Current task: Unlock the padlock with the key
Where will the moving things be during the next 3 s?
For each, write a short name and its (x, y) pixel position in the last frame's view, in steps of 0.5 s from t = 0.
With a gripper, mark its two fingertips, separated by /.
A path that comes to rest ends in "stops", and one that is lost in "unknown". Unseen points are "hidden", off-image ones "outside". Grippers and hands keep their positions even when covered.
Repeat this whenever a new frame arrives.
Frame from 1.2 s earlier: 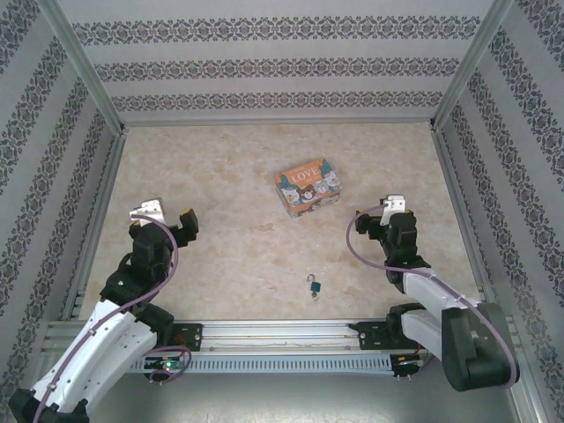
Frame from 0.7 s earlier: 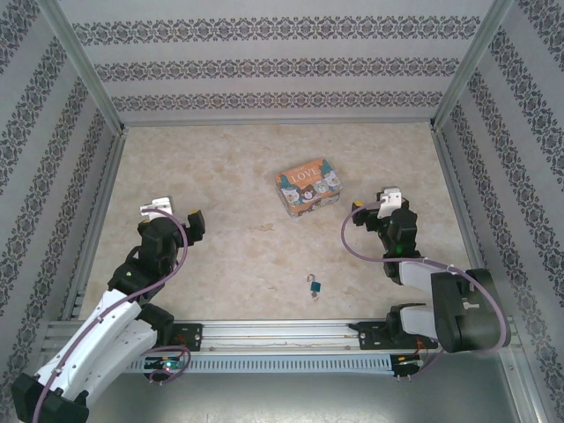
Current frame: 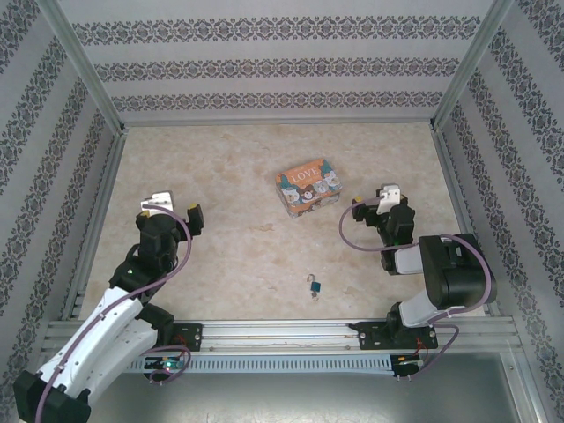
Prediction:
robot's left gripper: (156, 210)/(191, 206) (141, 211)/(175, 203) (140, 209)/(174, 204) (155, 207)/(187, 205) (164, 206)/(194, 205) (164, 193)/(194, 192) (166, 194)/(195, 194)

